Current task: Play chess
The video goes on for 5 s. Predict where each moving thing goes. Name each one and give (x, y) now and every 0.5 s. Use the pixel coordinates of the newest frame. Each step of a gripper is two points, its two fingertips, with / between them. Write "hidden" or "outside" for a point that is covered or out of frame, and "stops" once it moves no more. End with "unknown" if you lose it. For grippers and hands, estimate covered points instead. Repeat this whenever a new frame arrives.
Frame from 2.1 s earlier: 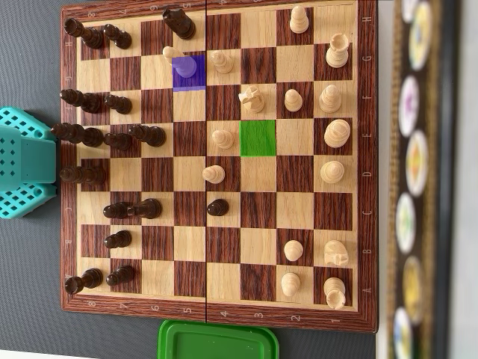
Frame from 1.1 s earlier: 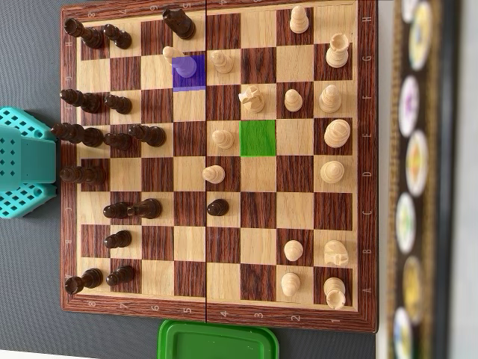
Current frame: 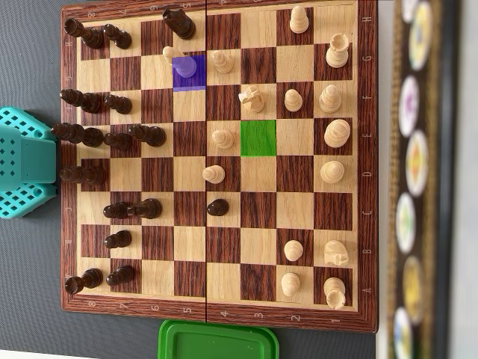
gripper: outside outside outside outside outside outside outside outside (27, 99)/(27, 125) (69, 84)/(72, 106) (76, 72)/(81, 92)

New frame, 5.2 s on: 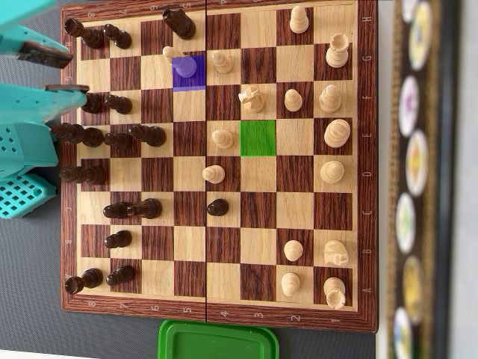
gripper: (84, 59)/(90, 78) (111, 35)/(116, 53) (153, 25)/(157, 43) (174, 42)/(177, 59) (177, 44)/(179, 61) (185, 43)/(187, 60) (178, 27)/(180, 44) (184, 42)/(185, 58) (184, 43)/(186, 59) (184, 43)/(184, 50) (183, 42)/(184, 49)

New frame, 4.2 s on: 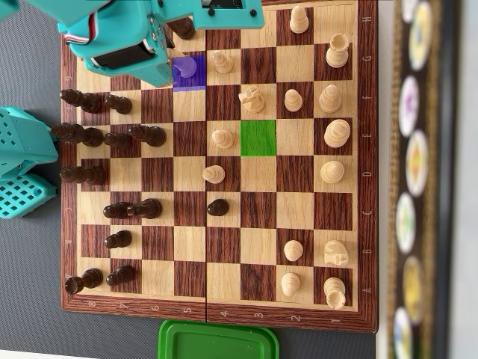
white bishop: (181, 64) (181, 64) (180, 49) (185, 65) (187, 71) (201, 78) (215, 94) (228, 110) (240, 117) (246, 124) (248, 134)
gripper: (184, 43)/(186, 59) (184, 43)/(184, 49) (179, 29)/(180, 36) (182, 42)/(182, 50) (185, 54)/(185, 62) (197, 61)/(197, 69) (213, 82)/(212, 90) (225, 95)/(225, 103) (238, 105)/(238, 113) (249, 110)/(249, 117) (250, 119)/(249, 126)

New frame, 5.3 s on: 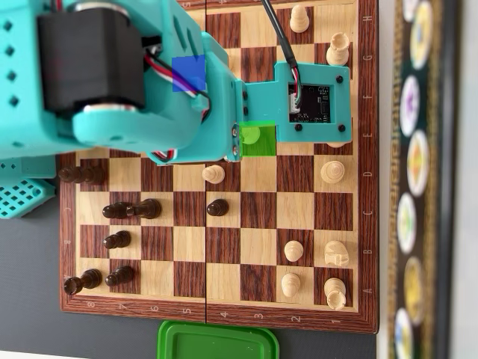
gripper: (250, 119)/(249, 126) (258, 122)/(258, 129) (258, 122)/(258, 137) (258, 122)/(258, 144) (253, 115)/(252, 139) (197, 116)/(196, 142) (137, 137)/(135, 163) (130, 138)/(128, 164) (140, 129)/(139, 159) (81, 96)/(84, 141) outside

